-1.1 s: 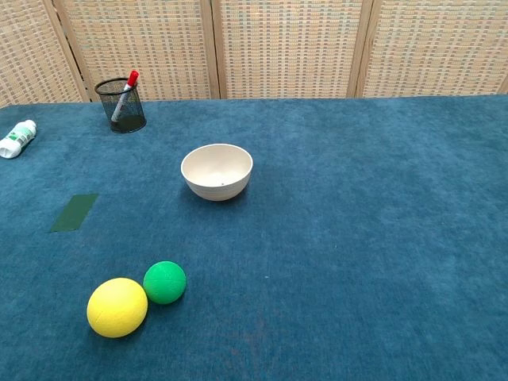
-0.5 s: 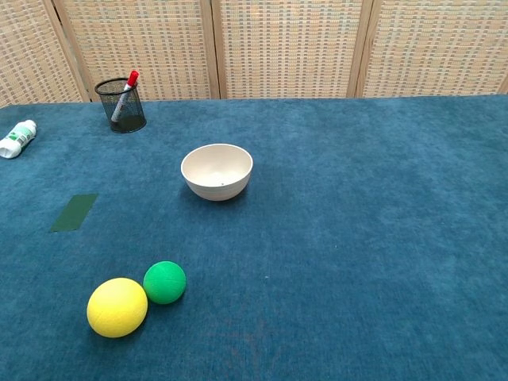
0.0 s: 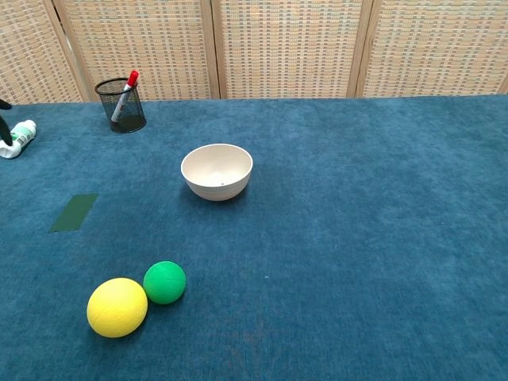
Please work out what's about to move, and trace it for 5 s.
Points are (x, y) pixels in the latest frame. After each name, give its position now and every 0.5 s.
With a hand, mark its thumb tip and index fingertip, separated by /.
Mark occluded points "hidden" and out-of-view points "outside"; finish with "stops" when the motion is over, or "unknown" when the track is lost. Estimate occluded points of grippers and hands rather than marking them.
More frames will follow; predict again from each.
left robot hand: (0, 156)/(10, 144) (48, 177)/(63, 169) (69, 190)/(83, 182) (77, 196)/(90, 189) (79, 201)/(92, 193) (79, 205)/(93, 196) (78, 198)/(93, 190) (75, 186)/(86, 174) (76, 201)/(85, 184) (78, 203)/(84, 190) (78, 200)/(83, 191)

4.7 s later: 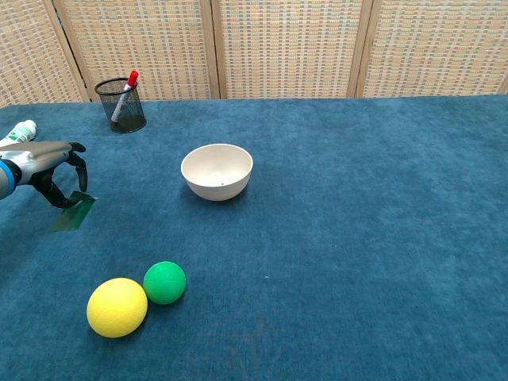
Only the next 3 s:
dark green tape strip: (75, 212) (75, 212) (75, 212) (74, 212) (72, 211) (34, 214) hidden
left robot hand: (78, 202)/(83, 190) (79, 198)/(82, 191) (79, 195)/(81, 191) (78, 193)/(80, 190) (74, 191)/(76, 189) (38, 197)/(42, 195) outside

